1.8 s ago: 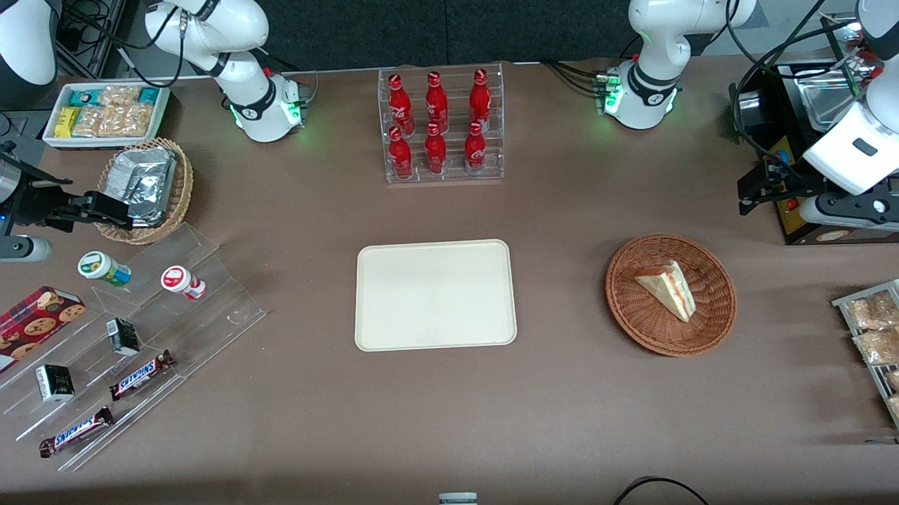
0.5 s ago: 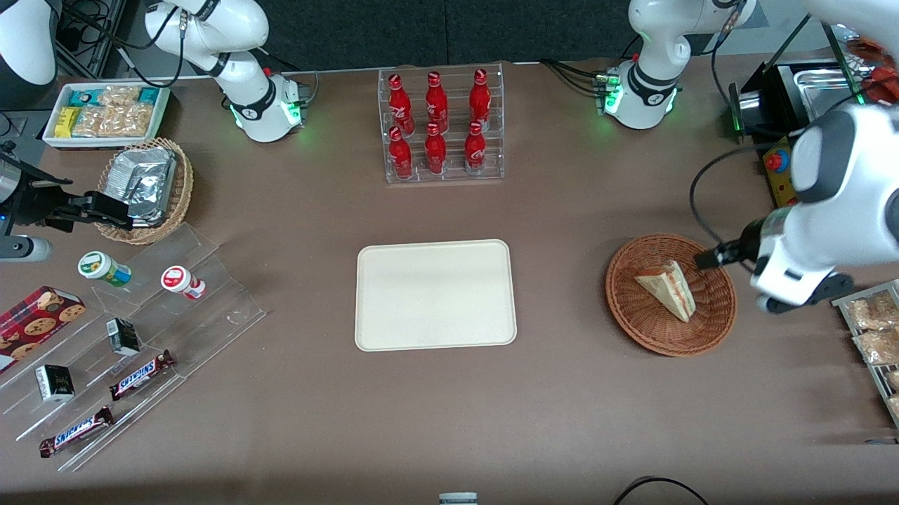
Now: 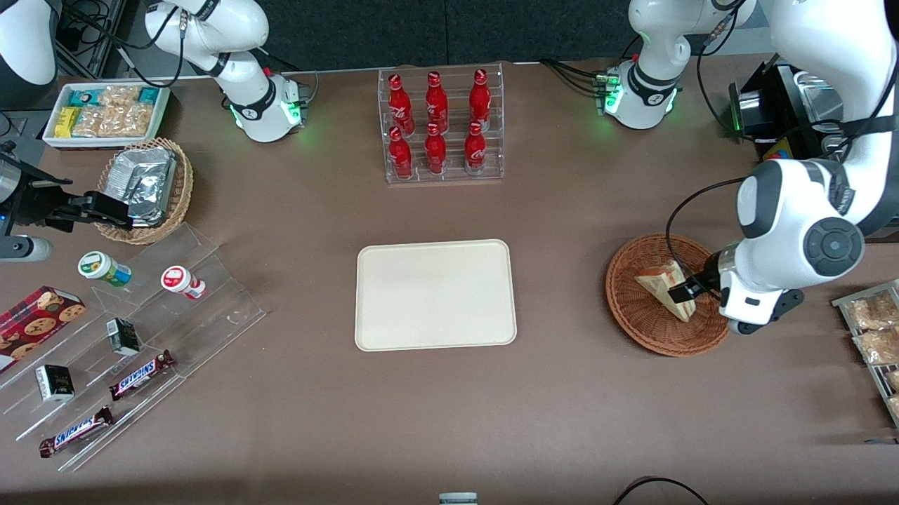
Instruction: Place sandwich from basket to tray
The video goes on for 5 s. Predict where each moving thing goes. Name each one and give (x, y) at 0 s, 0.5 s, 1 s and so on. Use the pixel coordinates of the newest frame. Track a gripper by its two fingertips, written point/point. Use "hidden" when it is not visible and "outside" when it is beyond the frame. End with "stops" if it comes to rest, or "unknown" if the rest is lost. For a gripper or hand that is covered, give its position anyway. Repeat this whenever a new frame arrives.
triangular sandwich: (669, 289) (669, 289) (669, 289) (669, 289) (650, 293) (604, 290) (519, 282) (459, 283) (436, 285) (429, 288) (428, 288)
gripper: (675, 291)/(711, 269) (667, 292)/(699, 270) (659, 292)/(688, 270) (659, 293)/(677, 279) (664, 304)/(675, 297) (600, 277)/(608, 275) (511, 262)/(517, 261) (452, 271)/(458, 271) (433, 271)/(439, 272) (429, 280)/(438, 281) (417, 284)/(453, 286)

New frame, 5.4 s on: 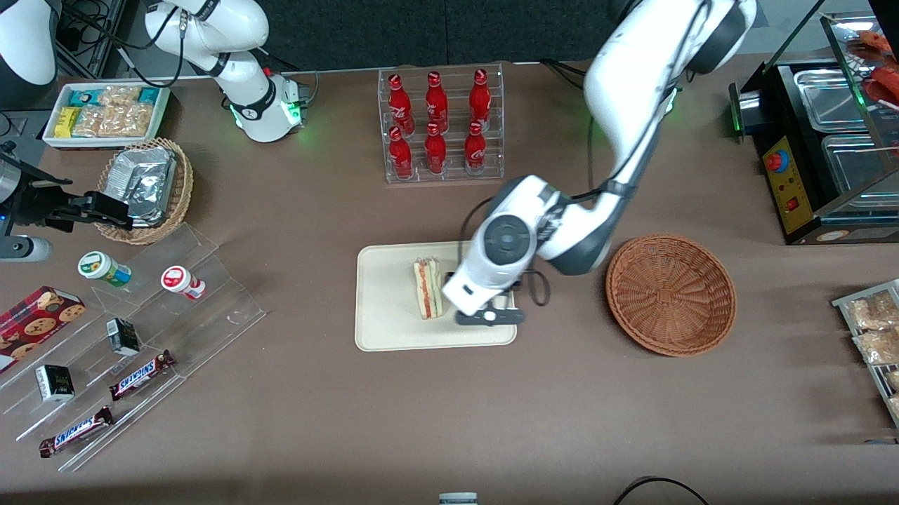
gripper: (459, 290)/(499, 289) (522, 293)/(562, 294) (589, 289)/(628, 293) (662, 262)/(707, 269) (707, 231)/(760, 237) (735, 202)/(794, 205) (748, 199)/(810, 202) (747, 202)/(810, 205) (747, 201)/(810, 204) (752, 188)/(816, 191) (751, 187)/(815, 191)

